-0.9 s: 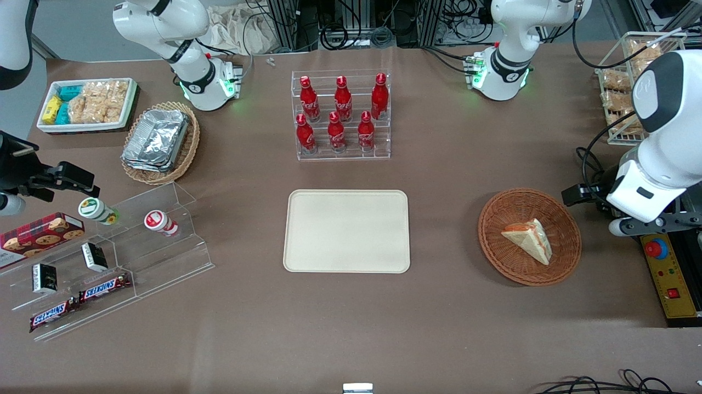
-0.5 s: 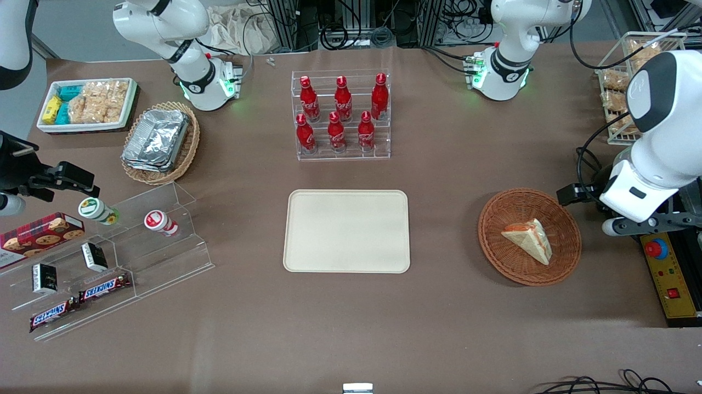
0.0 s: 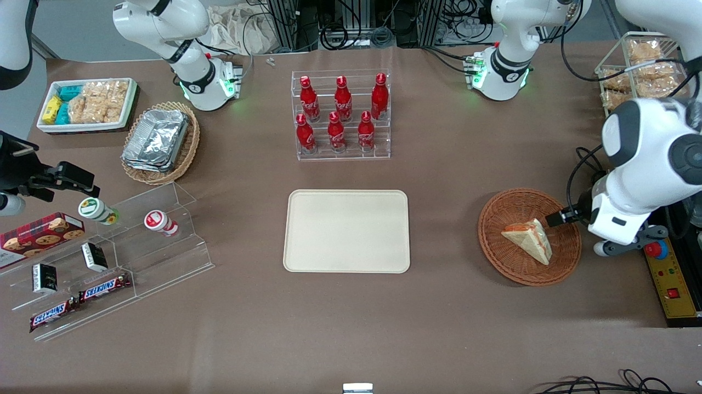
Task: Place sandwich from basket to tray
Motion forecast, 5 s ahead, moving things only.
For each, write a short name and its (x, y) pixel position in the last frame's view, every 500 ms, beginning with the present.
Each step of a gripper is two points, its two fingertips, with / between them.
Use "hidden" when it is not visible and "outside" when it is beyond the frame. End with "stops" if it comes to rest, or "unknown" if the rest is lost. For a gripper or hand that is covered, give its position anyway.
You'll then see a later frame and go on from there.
triangular sandwich: (530, 239) (530, 239) (530, 239) (530, 239) (530, 239) (534, 239) (556, 219) (527, 209) (428, 224) hidden hidden
gripper: (554, 227)/(589, 215) (541, 245)/(564, 224) (539, 248)/(558, 224) (532, 246)/(550, 223) (526, 246)/(541, 227) (532, 243)/(538, 235) (563, 220)/(568, 214) (525, 197)/(532, 193) (428, 216)/(435, 214) (393, 227)/(400, 227) (387, 230)/(393, 229)

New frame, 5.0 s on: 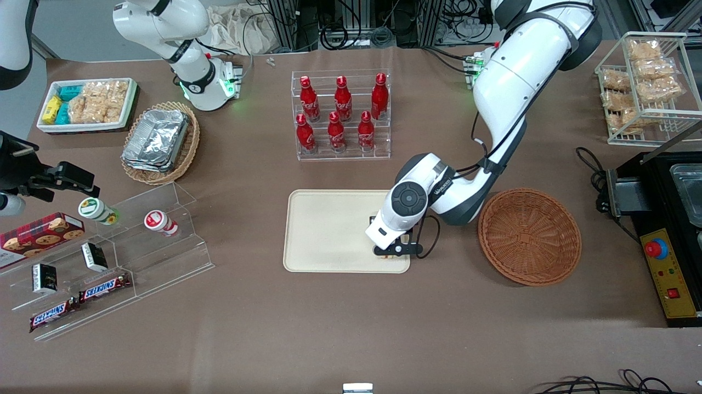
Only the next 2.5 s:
gripper: (387, 230)/(393, 229) (384, 233)/(403, 232) (380, 238)/(410, 236) (412, 232)/(447, 226) (466, 213)/(504, 200) (511, 194)/(550, 183)

